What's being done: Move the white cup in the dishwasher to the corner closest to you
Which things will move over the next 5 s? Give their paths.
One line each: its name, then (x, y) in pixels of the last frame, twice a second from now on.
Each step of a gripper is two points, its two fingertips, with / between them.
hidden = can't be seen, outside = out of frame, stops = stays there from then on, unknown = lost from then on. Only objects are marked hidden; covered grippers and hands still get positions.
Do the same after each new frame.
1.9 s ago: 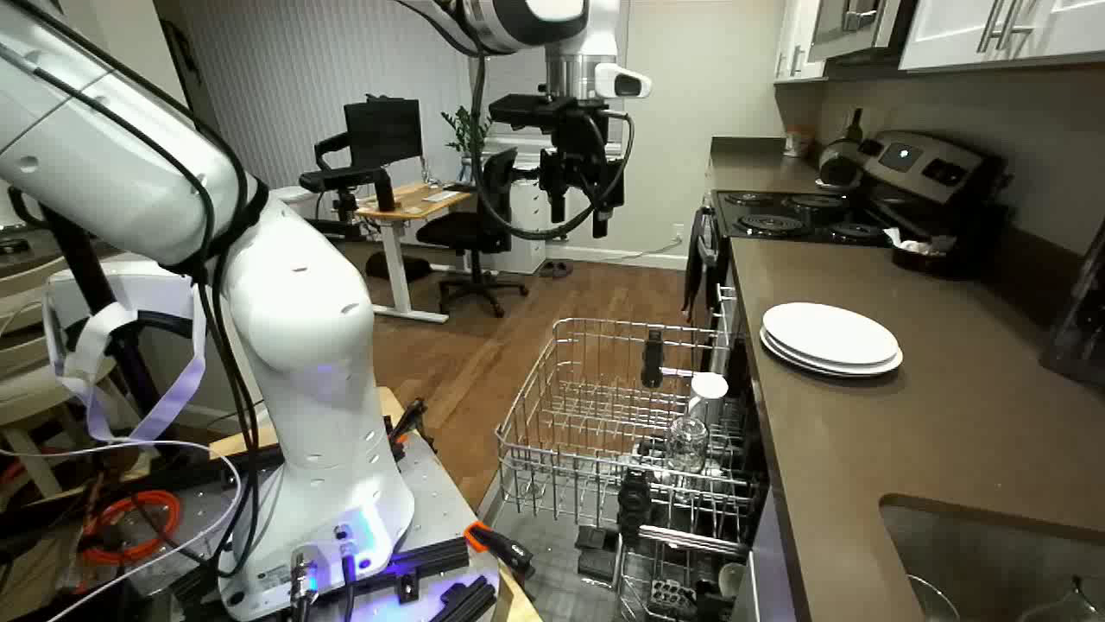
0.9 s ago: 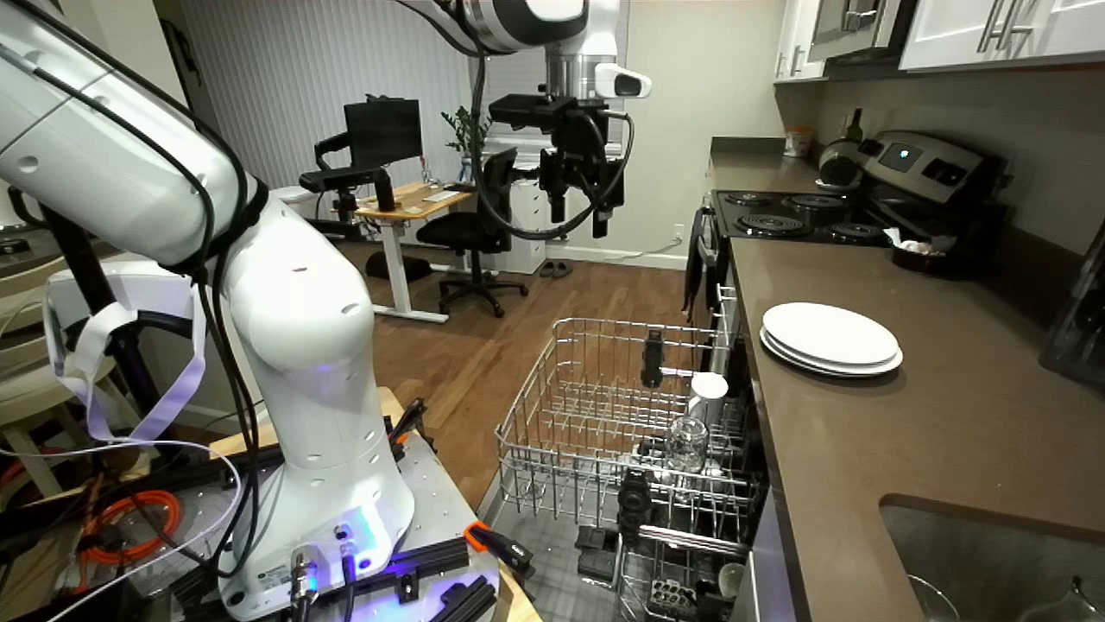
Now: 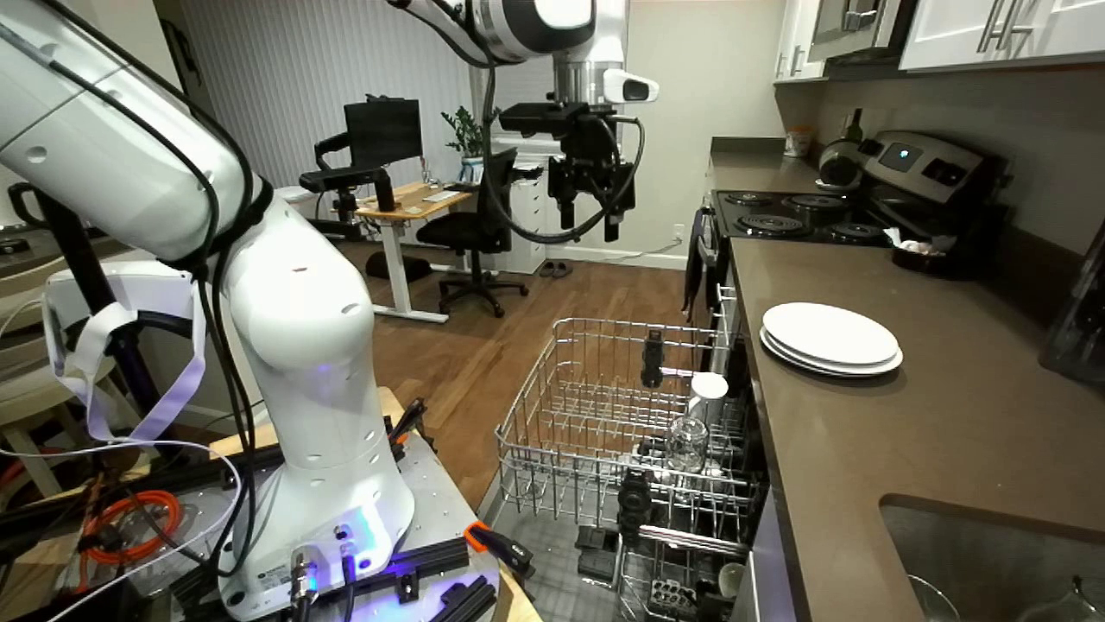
gripper: (610, 241)/(570, 231) (660, 259)/(617, 251) (692, 272)/(653, 261) (691, 295)/(654, 282) (686, 324)/(651, 311) (680, 348)/(645, 333) (690, 373)/(657, 358) (701, 383)/(672, 367) (698, 390)/(674, 375) (696, 394)/(673, 380) (693, 402)/(671, 388)

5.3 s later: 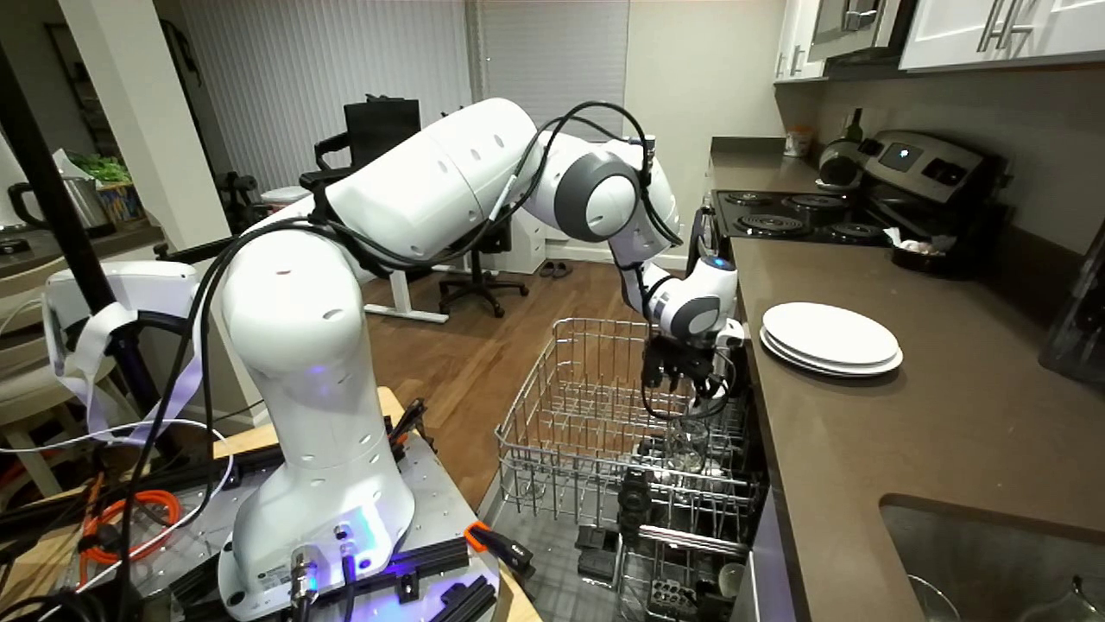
gripper: (695, 405)/(674, 391) (699, 407)/(679, 394) (699, 409)/(687, 402) (696, 410)/(690, 406) (696, 409)/(690, 406) (697, 407)/(691, 403) stops

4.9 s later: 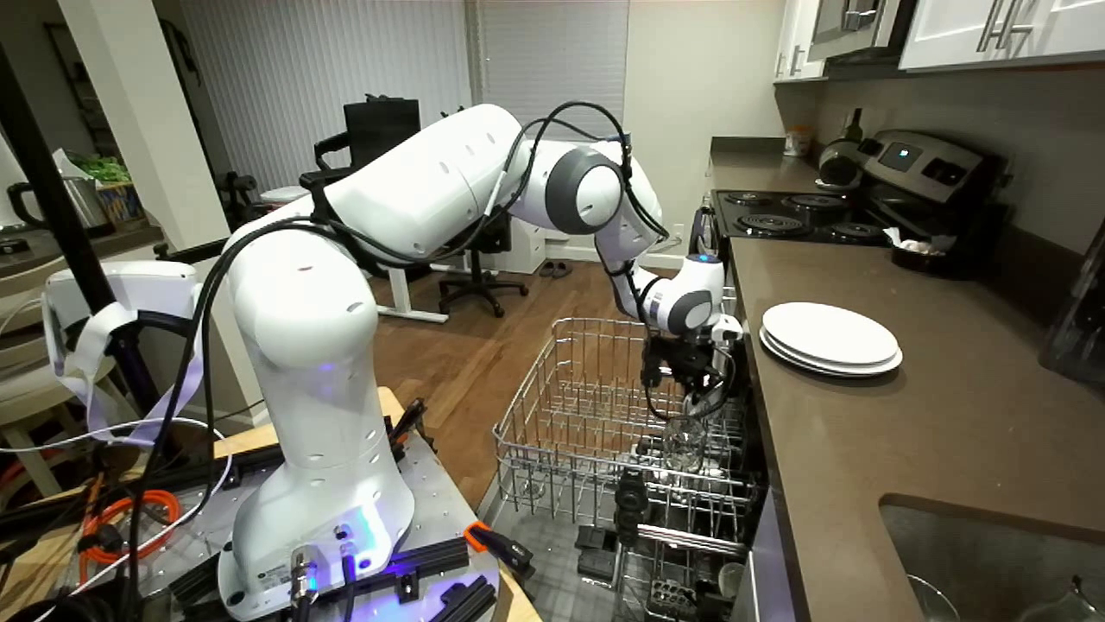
white cup: (703, 399) (701, 373) (690, 359) (663, 355) (636, 351) (612, 356) (592, 368) (579, 372) (575, 374) (577, 383) (571, 393)
gripper: (694, 403)/(688, 400) (695, 375)/(689, 372) (683, 364)/(677, 361) (666, 357)/(660, 354) (630, 346)/(623, 343) (600, 360)/(594, 357) (576, 378)/(570, 375) (558, 378)/(553, 374) (558, 379)/(552, 375) (559, 385)/(554, 381) (558, 401)/(553, 397)

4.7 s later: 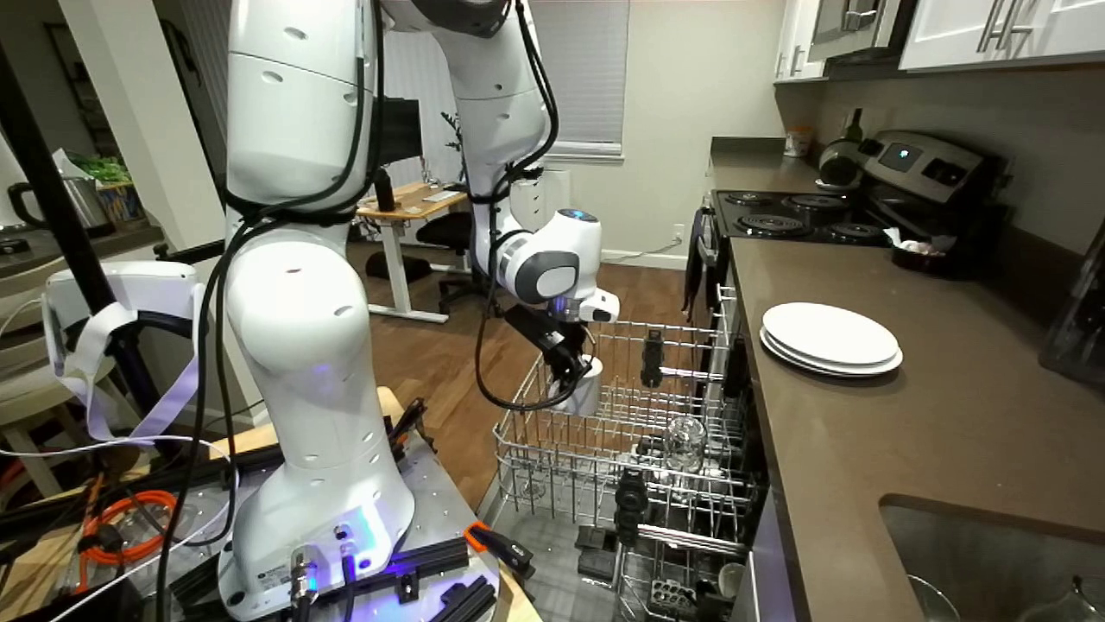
white cup: (578, 387) (565, 399) (552, 411) (548, 422) (546, 435) (548, 445) (549, 451) stops
gripper: (562, 392)/(557, 387) (551, 410)/(546, 405) (532, 416)/(528, 411) (527, 429)/(523, 424) (525, 442)/(522, 437) (527, 447)/(524, 441) (531, 453)/(525, 444) (538, 461)/(524, 437) (540, 456)/(524, 430) (557, 434)/(542, 413) (570, 422)/(554, 404)

